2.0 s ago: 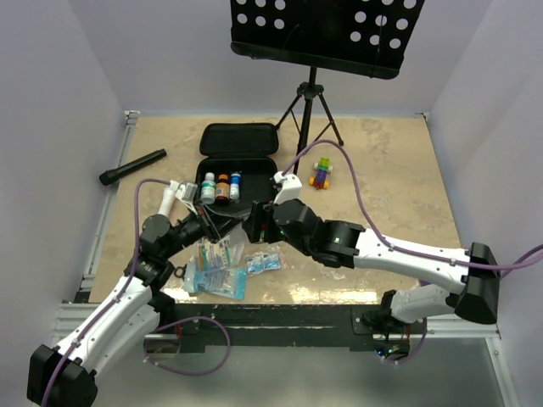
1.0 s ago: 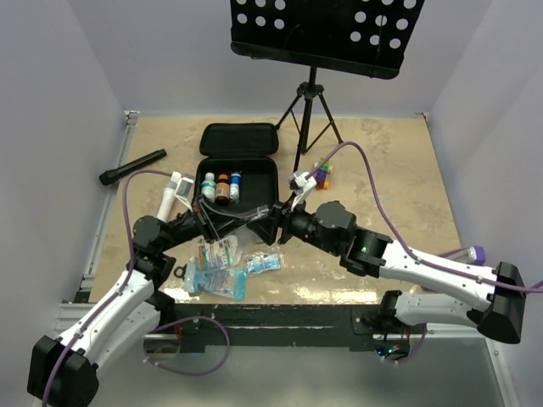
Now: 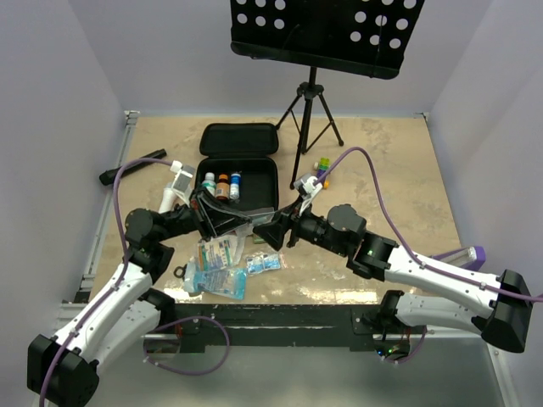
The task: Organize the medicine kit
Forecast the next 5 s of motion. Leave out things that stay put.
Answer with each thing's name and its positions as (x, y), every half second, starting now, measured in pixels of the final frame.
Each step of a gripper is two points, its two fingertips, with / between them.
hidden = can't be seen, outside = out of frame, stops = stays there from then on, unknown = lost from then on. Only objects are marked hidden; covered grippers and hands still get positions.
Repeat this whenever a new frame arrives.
clear zip bag with white pad: (255, 220) (256, 216) (256, 192) (253, 176) (254, 181) (258, 189) stops
bag of colorful bandages: (216, 254) (216, 254) (216, 254) (216, 254) (216, 254) (216, 254) (216, 254) (216, 254) (216, 254) (216, 245) (227, 226)
robot's left gripper: (250, 218)/(250, 218) (251, 212)/(251, 212) (200, 175)/(223, 173) (180, 198)/(207, 190) (185, 208)/(212, 201) (188, 209)/(214, 203) (186, 211)/(212, 204) (178, 215)/(204, 208) stops
robot's right gripper: (254, 228)/(266, 216) (263, 221)/(263, 221) (261, 203)/(261, 203) (259, 181)/(259, 181) (259, 184)/(264, 183) (255, 173)/(259, 173) (256, 189)/(261, 187) (216, 235)/(230, 227) (226, 259)/(238, 253) (230, 253)/(230, 253) (239, 221)/(239, 221)

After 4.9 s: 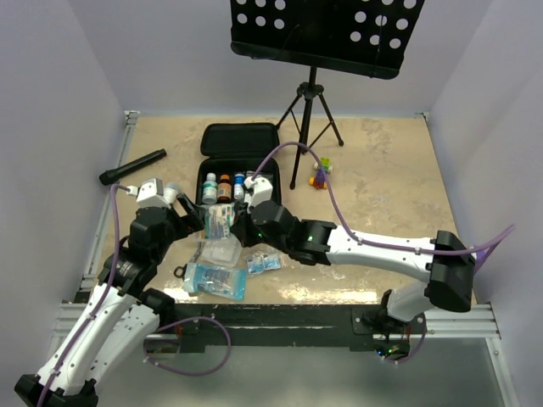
bag of colorful bandages: (217, 221) (256, 242) (251, 213) (253, 188) (254, 180) (252, 156) (246, 156) (236, 168) (232, 176) (236, 181) (241, 190)
robot's left gripper: (177, 217)/(203, 209) (177, 217)/(203, 209) (183, 219)/(208, 211) (183, 219)/(208, 211) (184, 219)/(209, 211) (191, 214)/(216, 206) (221, 192)/(233, 191) (229, 184)/(240, 183) (229, 178)/(235, 178) (236, 177)/(236, 177) (249, 200)/(249, 200)
robot's right gripper: (233, 227)/(233, 227) (270, 246)/(270, 246) (269, 197)/(269, 197) (270, 185)/(270, 185) (271, 184)/(271, 184) (267, 165)/(267, 165) (263, 168)/(263, 168) (249, 179)/(249, 179) (249, 189)/(249, 189) (242, 200)/(257, 198) (255, 191)/(273, 181)

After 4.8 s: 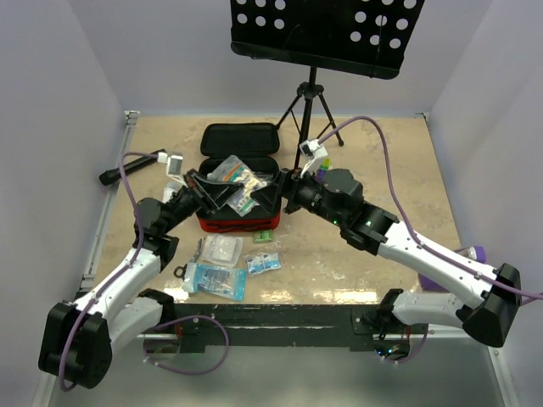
bag of colorful bandages: (239, 185) (242, 195) (245, 205) (245, 206) (247, 199) (262, 178) (258, 180) (255, 182) stops
robot's left gripper: (242, 183)/(242, 183) (250, 207)/(250, 207) (251, 206)/(251, 207) (249, 206)/(249, 206) (247, 197)/(251, 208) (197, 193)/(221, 189) (191, 201)/(215, 195) (188, 206)/(213, 199) (188, 207)/(212, 200) (171, 214)/(195, 200) (168, 216)/(193, 201)
robot's right gripper: (252, 193)/(271, 187) (251, 197)/(264, 188) (256, 196)/(256, 196) (257, 202)/(265, 192) (261, 198)/(261, 198) (270, 179)/(270, 179) (260, 178)/(260, 178) (260, 181)/(265, 182) (254, 172)/(267, 172) (221, 247)/(234, 239) (228, 251)/(236, 246)

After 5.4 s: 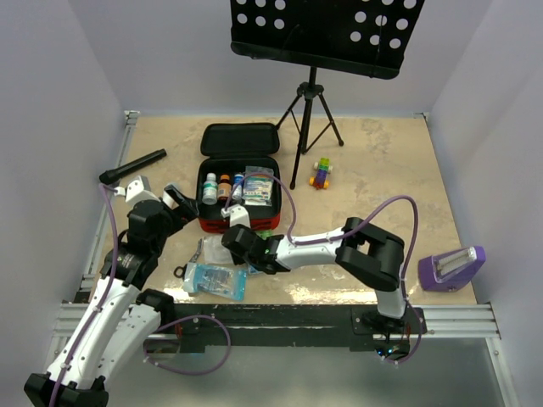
white gauze packet: (222, 249) (219, 233) (250, 190) (254, 186) (258, 183) stops
robot's left gripper: (169, 216)/(193, 201) (169, 216)/(194, 201) (170, 215)/(195, 200) (171, 213)/(196, 199) (174, 216)/(199, 202) (180, 222)/(204, 210) stops
robot's right gripper: (234, 249)/(234, 249) (229, 228)/(229, 228) (265, 189)/(265, 189) (267, 180)/(267, 180) (260, 176)/(277, 172) (255, 239)/(276, 231) (247, 248)/(273, 242) (250, 243)/(276, 239) (258, 241)/(276, 238) (257, 245)/(273, 240) (246, 253)/(271, 242)

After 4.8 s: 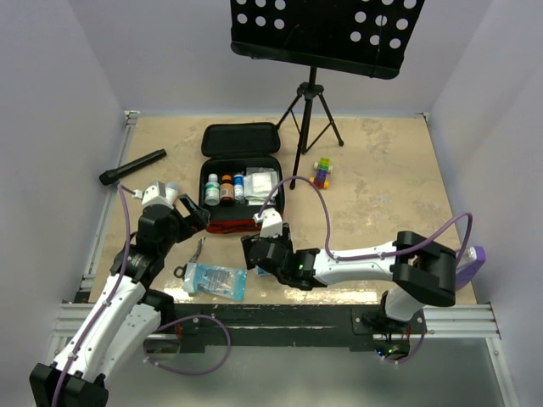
large blue plastic packet: (216, 281) (216, 281) (216, 281) (216, 281) (216, 281) (216, 281) (216, 281) (216, 281) (216, 281) (222, 278) (233, 244)
robot's left gripper: (183, 224)/(207, 212) (184, 224)/(208, 212) (184, 225)/(208, 214) (184, 225)/(208, 214) (183, 225)/(207, 214) (182, 226)/(206, 214) (182, 225)/(206, 213) (182, 225)/(206, 213) (171, 222)/(196, 207) stops
robot's right gripper: (247, 250)/(272, 241) (243, 259)/(266, 245) (245, 255)/(259, 246) (239, 228)/(255, 219) (249, 184)/(265, 181) (250, 173)/(268, 170) (243, 166)/(268, 163) (243, 266)/(261, 254) (207, 297)/(223, 280) (217, 286)/(220, 283) (236, 257)/(236, 257)

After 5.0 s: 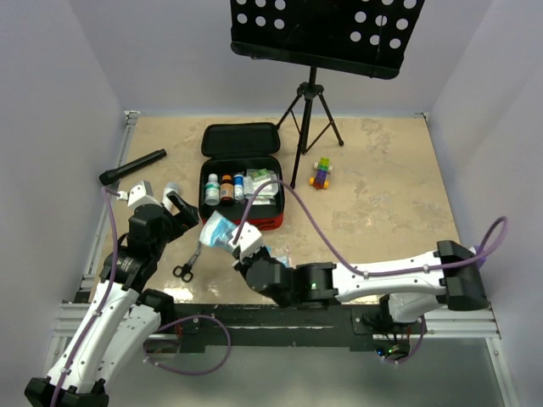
large blue plastic packet: (234, 240) (241, 193) (235, 191) (233, 204) (243, 212) stops
robot's left gripper: (170, 223)/(195, 208) (171, 220)/(195, 206) (171, 221)/(196, 207) (171, 220)/(196, 206) (172, 221)/(196, 207) (172, 221)/(196, 207) (177, 233)/(201, 219) (186, 254)/(210, 243) (184, 258)/(209, 249) (197, 251)/(211, 246) (198, 253)/(219, 246)
robot's right gripper: (238, 251)/(238, 251) (259, 186)/(259, 186) (239, 200)/(239, 199) (240, 207)/(240, 207) (242, 222)/(249, 201) (226, 202)/(232, 191) (225, 238)/(232, 230) (246, 234)/(255, 228) (254, 236)/(263, 230) (261, 236)/(270, 229) (261, 237)/(270, 231)

